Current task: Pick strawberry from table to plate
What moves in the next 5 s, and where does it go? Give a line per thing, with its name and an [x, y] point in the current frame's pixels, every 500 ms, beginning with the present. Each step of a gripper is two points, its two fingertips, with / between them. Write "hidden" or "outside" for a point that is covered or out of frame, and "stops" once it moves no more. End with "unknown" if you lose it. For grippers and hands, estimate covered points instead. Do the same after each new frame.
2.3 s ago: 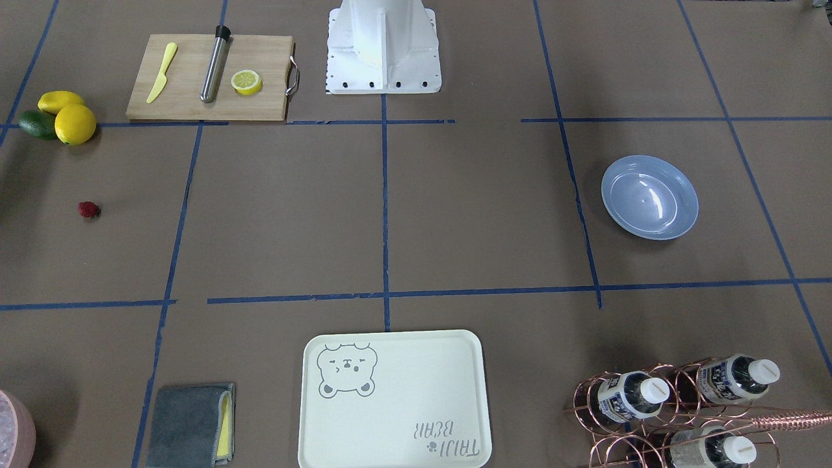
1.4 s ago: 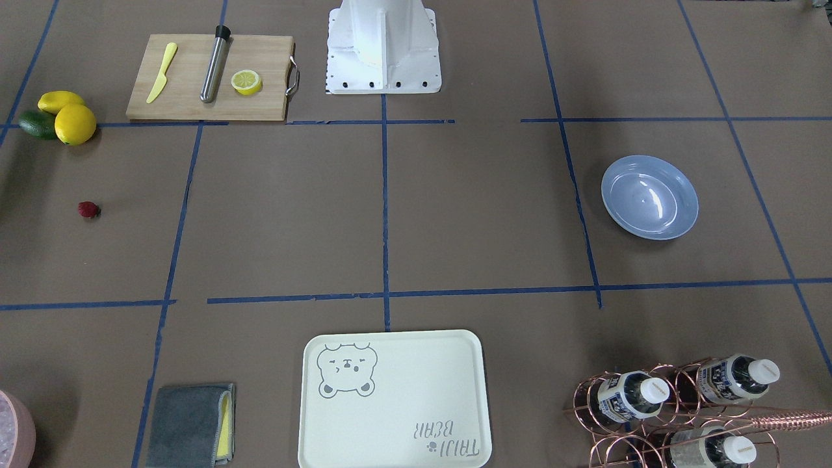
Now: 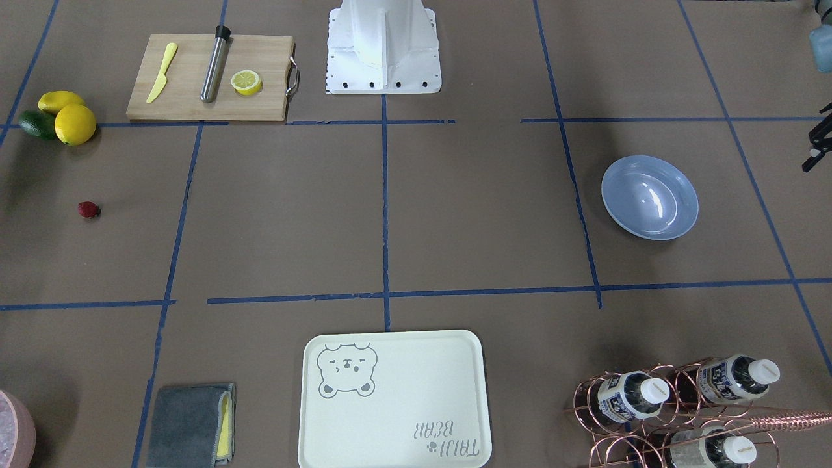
light blue plate: [649, 198] [649, 198] [646, 196] [640, 191] [618, 187] [561, 184] [447, 199] [396, 203] [384, 201] stops
robot's left gripper: outside/[808, 172] [775, 206]/[741, 193] [718, 207]/[695, 199] [696, 204]/[676, 198] [667, 192]/[665, 191] [613, 197]/[611, 196] [486, 215]/[484, 215] [436, 210]/[434, 210] [431, 210]/[429, 209] [430, 209]/[427, 208] [457, 215]/[426, 204]

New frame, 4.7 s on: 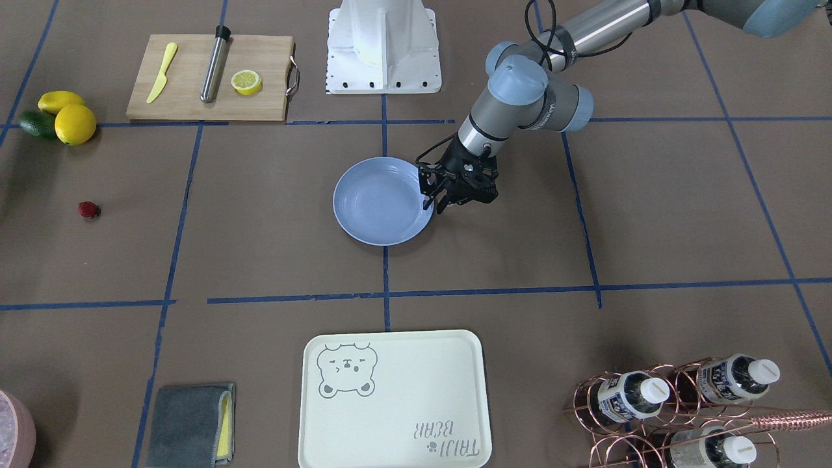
small red strawberry: [88, 209] [88, 209] [88, 209] [88, 209] [88, 209] [88, 209] [87, 210] [85, 210] [125, 212] [199, 210] [341, 193]
robot's left gripper: [433, 210]/[426, 208] [498, 224]/[458, 208] [669, 248]/[618, 226] outside/[809, 211] outside outside stops
robot's right gripper: outside outside outside [11, 185]/outside [47, 182]/outside [89, 195]/[38, 205] [101, 206]/[55, 216] [99, 212]/[70, 218] [107, 215]/[91, 219] [212, 220]/[195, 222] [349, 202]/[332, 202]

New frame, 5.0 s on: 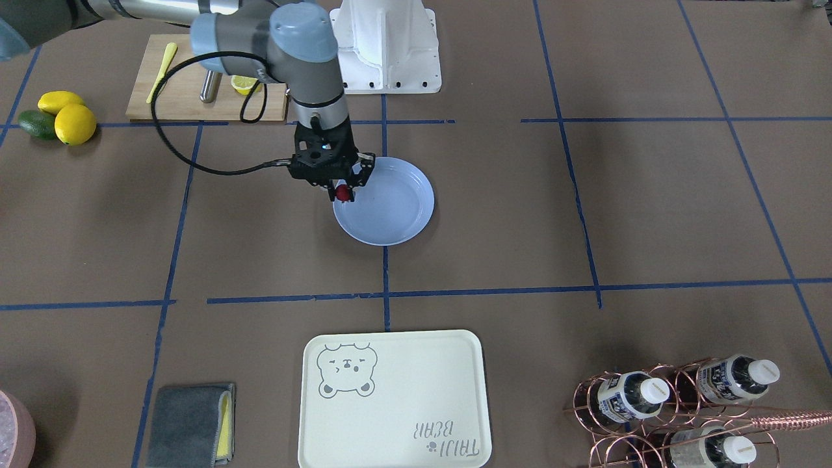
small red strawberry: [343, 192] [367, 195] [387, 198] [385, 201] hidden [383, 203] stops
robot's right gripper: [351, 202]/[334, 202] [395, 204]/[379, 203] [394, 210]/[378, 208] [392, 213]/[375, 212] [400, 216]/[356, 213] [294, 249]/[240, 254] [55, 252]/outside outside outside stops

